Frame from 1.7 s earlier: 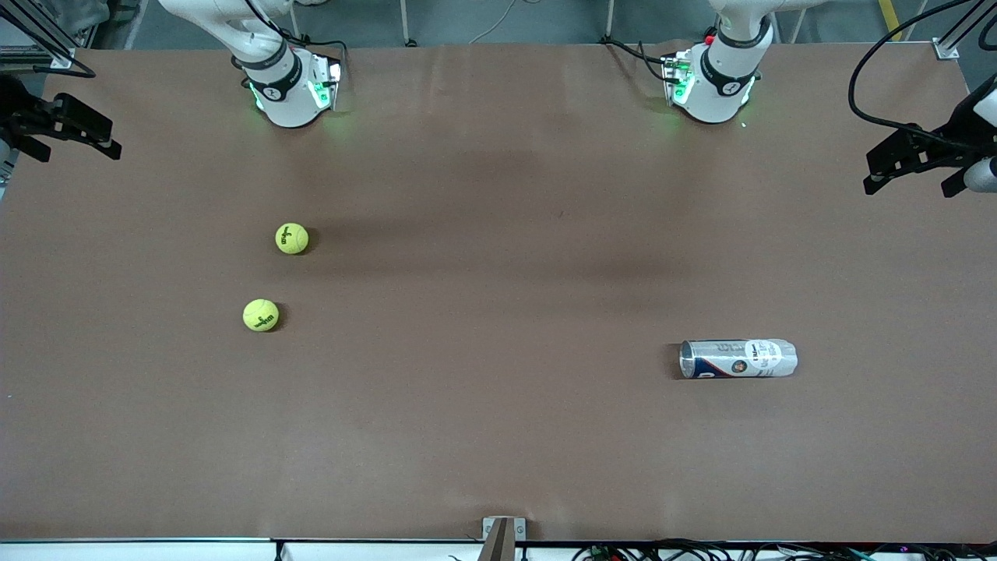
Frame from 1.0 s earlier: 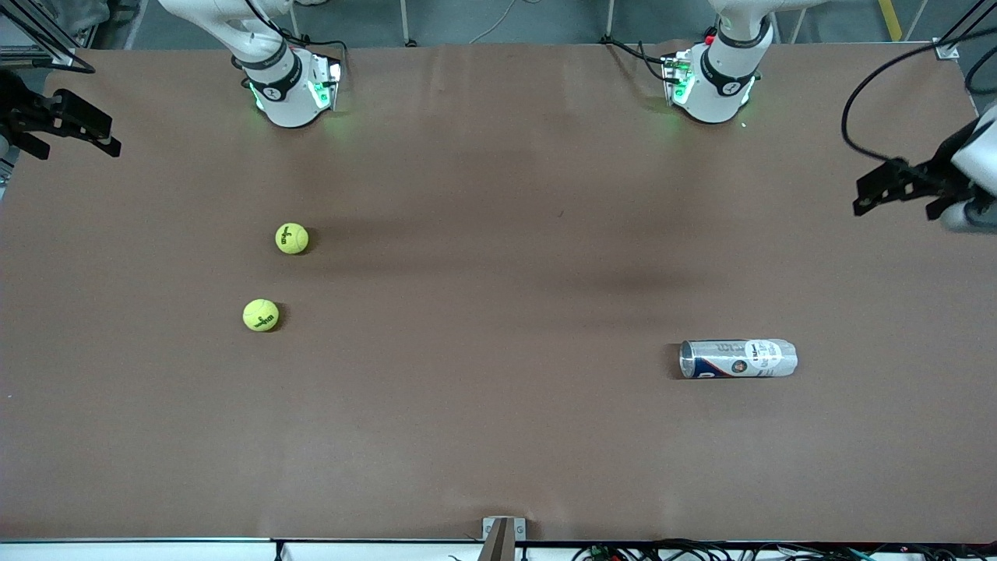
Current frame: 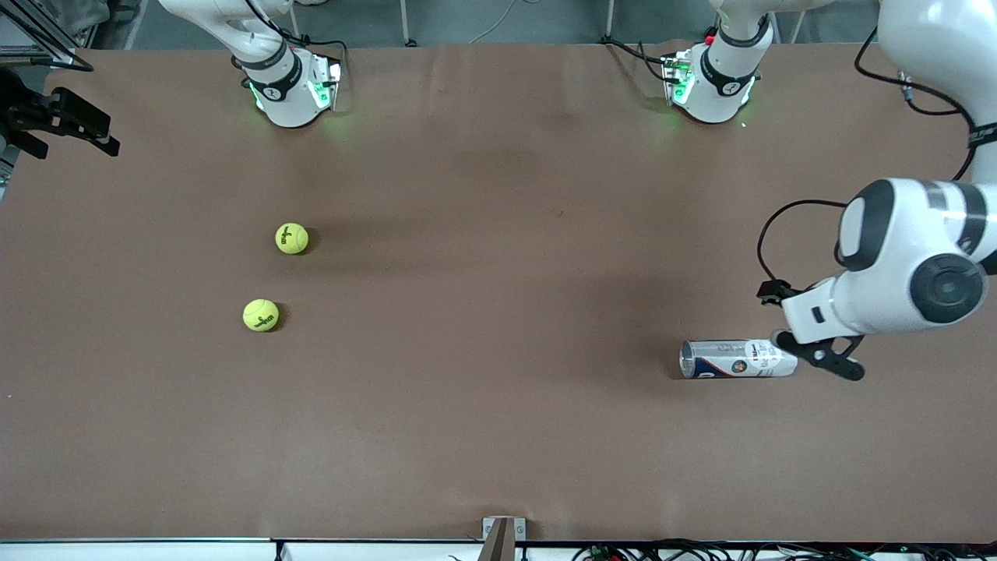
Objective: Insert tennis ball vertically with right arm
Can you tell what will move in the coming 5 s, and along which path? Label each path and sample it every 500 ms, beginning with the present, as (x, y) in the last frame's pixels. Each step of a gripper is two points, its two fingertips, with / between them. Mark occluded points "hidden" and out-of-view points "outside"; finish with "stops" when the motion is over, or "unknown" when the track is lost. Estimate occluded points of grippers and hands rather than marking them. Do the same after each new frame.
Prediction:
clear tennis ball can with label: (738, 358) (738, 358) (738, 358) (738, 358) (738, 358) (738, 358) (739, 360) (741, 364) (736, 368) (702, 374) (608, 377)
robot's left gripper: (764, 302)/(811, 324) (760, 316)/(792, 354) (764, 320)/(785, 363) (754, 323)/(769, 366) (751, 329)/(765, 372) (746, 333)/(760, 375) (741, 336)/(755, 377) (743, 348)/(755, 383) (744, 354)/(754, 381) (704, 358)/(715, 385) (612, 366)/(624, 394)
robot's right gripper: (50, 154)/(116, 151) (48, 160)/(113, 158) (100, 250)/(157, 248) (169, 271)/(218, 278) (232, 269)/(270, 277) (251, 255)/(288, 263) (263, 244)/(299, 252) (269, 242)/(305, 249) (272, 237)/(306, 245) stops

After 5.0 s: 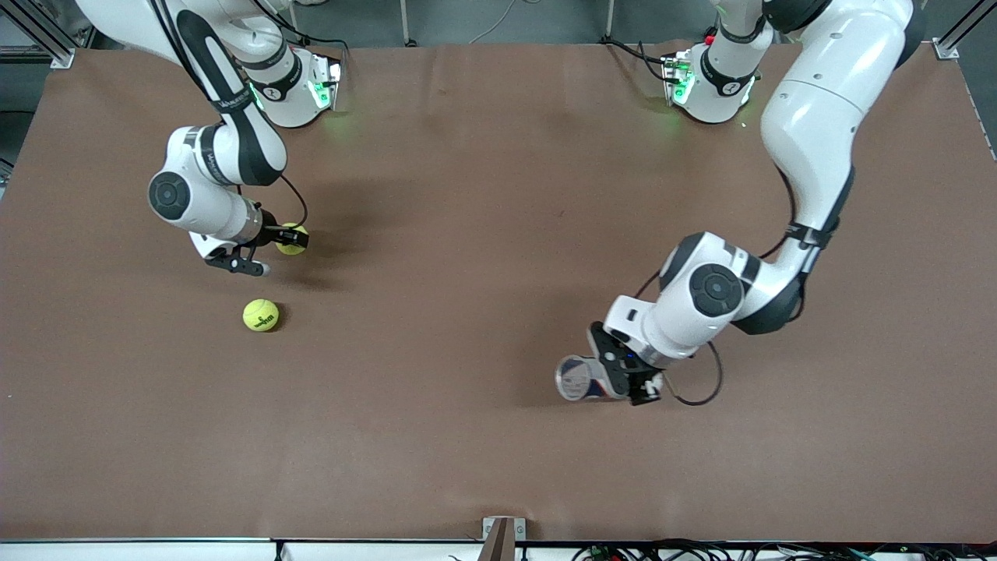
yellow tennis ball: (291, 238) (268, 245) (244, 253) (248, 262) (302, 275) (355, 288) (389, 295) (414, 300) (428, 298) (437, 308) (435, 312)
clear tennis ball can with label: (606, 377) (542, 354) (478, 331) (436, 316) stops
robot's left gripper: (611, 366)/(622, 394) (518, 346)/(529, 374) (453, 323)/(464, 349) (432, 311)/(445, 336) (425, 311)/(441, 334) (428, 312)/(444, 335) stops
robot's right gripper: (279, 237)/(303, 242) (261, 250)/(288, 256) (222, 258)/(251, 265) (220, 254)/(249, 266) (286, 262)/(311, 282) (348, 282)/(371, 304) (384, 294)/(406, 318) (403, 295)/(425, 318) (416, 290)/(438, 313) (407, 286)/(439, 318) (358, 302)/(395, 330)

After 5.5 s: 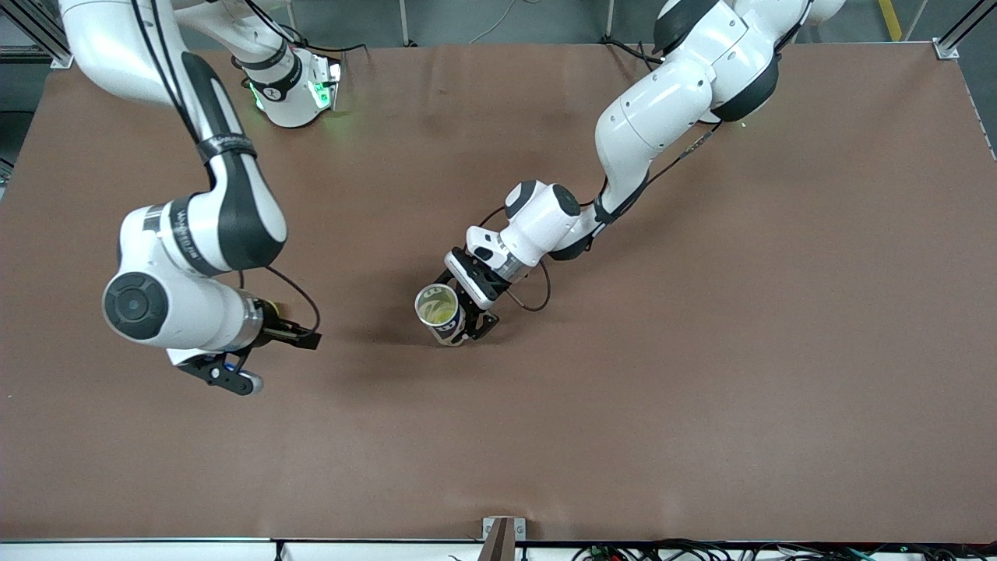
yellow tennis ball: hidden (260, 315) (260, 315) (260, 315) (260, 315) (260, 315) (260, 315) (275, 309) (306, 295) (340, 285) (380, 286)
robot's right gripper: (268, 320)/(312, 337) (223, 337)/(265, 345) (239, 318)/(277, 324) (241, 307)/(279, 312) (231, 312)/(269, 316) (233, 311)/(272, 315) (243, 312)/(267, 314) (245, 312)/(268, 314) (262, 294)/(287, 302) (329, 274)/(353, 288) (369, 274)/(390, 293)

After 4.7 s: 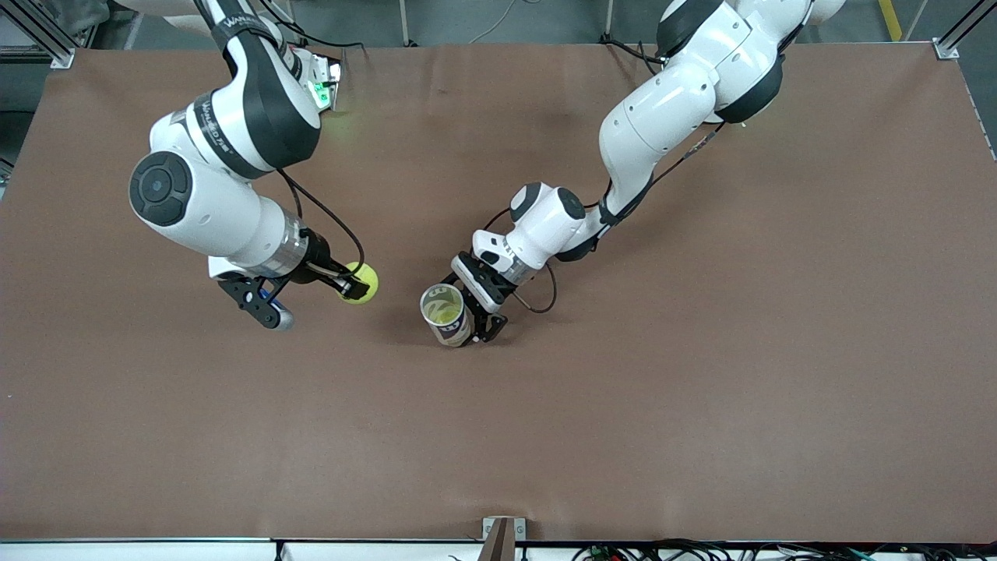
yellow tennis ball: (358, 284) (399, 289) (424, 301) (442, 305) stops
robot's left gripper: (438, 310)/(463, 342) (439, 311)/(464, 343) (440, 312)/(465, 345) (439, 311)/(464, 344) (436, 309)/(462, 342) (435, 307)/(460, 340) (444, 296)/(468, 328) (472, 308)/(498, 340) (532, 324)/(559, 360) (648, 347)/(681, 385) (729, 346)/(773, 373)
robot's right gripper: (343, 273)/(365, 289) (390, 276)/(410, 295) (411, 289)/(428, 311) (432, 294)/(448, 317) (433, 296)/(450, 319) (422, 290)/(449, 328) (346, 307)/(382, 337) (224, 304)/(272, 317) (99, 279)/(155, 283) (53, 254)/(113, 256) (61, 258)/(120, 258)

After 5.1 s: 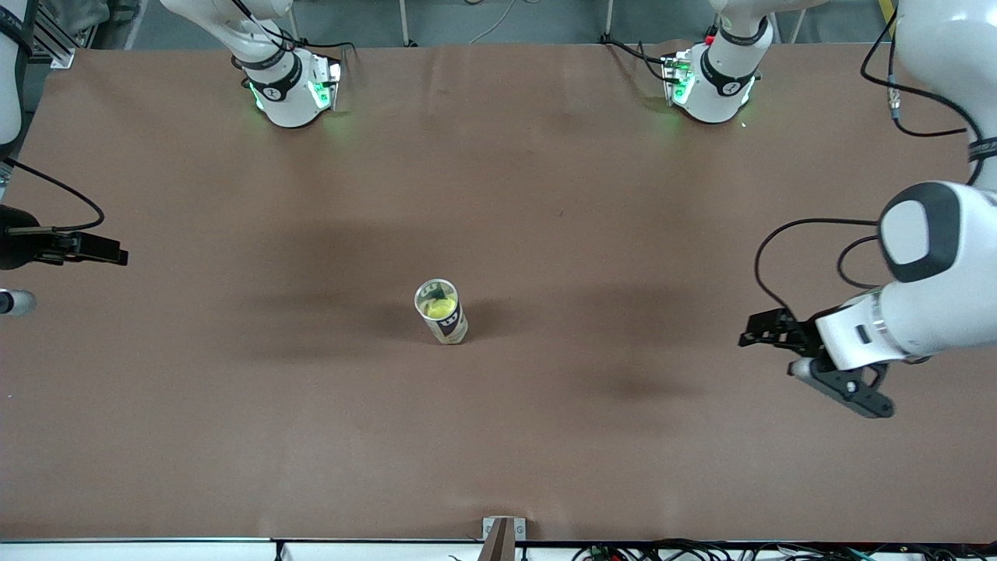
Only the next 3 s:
robot's left gripper: (742, 342)/(788, 368) (825, 311)/(879, 333) (854, 260)/(920, 268) (916, 215)/(988, 215) (890, 173)/(960, 173) (858, 165)/(925, 163) (849, 163)/(915, 163)
robot's right gripper: (68, 259)/(126, 259) (79, 255)/(138, 253) (67, 235)/(128, 233) (60, 217)/(121, 216) (46, 189)/(111, 188) (32, 169)/(100, 168) (39, 166)/(107, 164)

